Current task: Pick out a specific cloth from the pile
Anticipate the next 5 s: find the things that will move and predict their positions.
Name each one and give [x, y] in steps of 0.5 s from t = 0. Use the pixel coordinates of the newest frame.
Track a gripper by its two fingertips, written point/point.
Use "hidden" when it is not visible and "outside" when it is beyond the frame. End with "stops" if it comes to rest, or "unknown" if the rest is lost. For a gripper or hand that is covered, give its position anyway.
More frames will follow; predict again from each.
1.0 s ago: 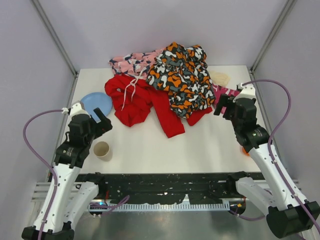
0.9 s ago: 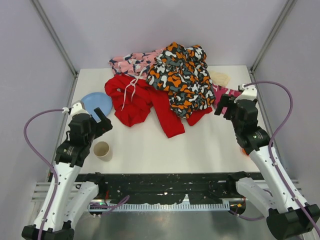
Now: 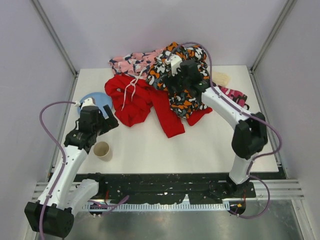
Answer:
red drawstring garment: [149, 104] [148, 100] [147, 95] [146, 91] [149, 93] [150, 97] [154, 97] [158, 94] [172, 77] [195, 59] [195, 64]
orange and black camouflage cloth: [183, 77] [185, 71] [187, 64] [189, 56] [194, 61] [197, 67] [199, 70] [199, 70] [208, 66] [234, 60] [236, 64]
light pink patterned cloth: [135, 64] [134, 62] [133, 60] [132, 59] [134, 60] [135, 62] [137, 62] [138, 62] [141, 58] [146, 61] [152, 58]
magenta camouflage cloth: [229, 97] [228, 97] [228, 97] [227, 97] [229, 97] [231, 97] [232, 97] [232, 98] [237, 99] [250, 100] [253, 99]
beige cloth: [216, 80] [215, 79] [215, 79] [214, 78] [214, 78] [215, 78] [215, 79] [215, 79] [216, 80] [194, 95] [195, 97]
left gripper: [106, 106]/[95, 112] [109, 102]/[98, 108] [111, 99]/[100, 105] [113, 96]/[103, 102] [109, 95]/[99, 102] [103, 95]/[93, 102] [92, 105]/[82, 112] [91, 110]/[81, 118] [95, 106]/[85, 114] [115, 88]/[105, 95] [142, 71]/[133, 76]
right gripper: [165, 83]/[171, 92] [161, 78]/[169, 83] [161, 68]/[168, 70] [160, 58]/[167, 56] [154, 63]/[162, 66] [139, 73]/[148, 80] [120, 93]/[132, 104] [118, 124]/[134, 130] [153, 66]/[159, 65] [201, 43]/[207, 42] [198, 53]/[202, 52]

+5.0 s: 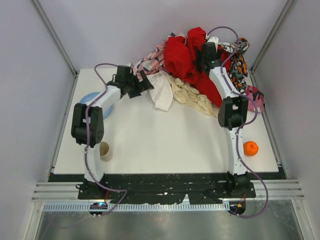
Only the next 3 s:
red drawstring garment: [195, 64] [194, 67] [189, 70] [187, 73] [185, 76] [183, 78] [182, 80]
white cloth: [159, 89] [161, 90] [159, 93] [152, 105] [149, 115] [155, 127] [161, 138]
left gripper: [142, 71]/[133, 76] [158, 71]/[150, 75] [156, 93]/[153, 94] [151, 83]/[149, 85] [148, 77]/[147, 80] [153, 96]/[147, 97] [156, 113]/[145, 113]
right gripper: [198, 53]/[202, 52] [193, 73]/[202, 74] [185, 80]/[194, 80] [182, 85]/[191, 83] [180, 90]/[189, 87] [192, 103]/[202, 104] [205, 117]/[216, 120]

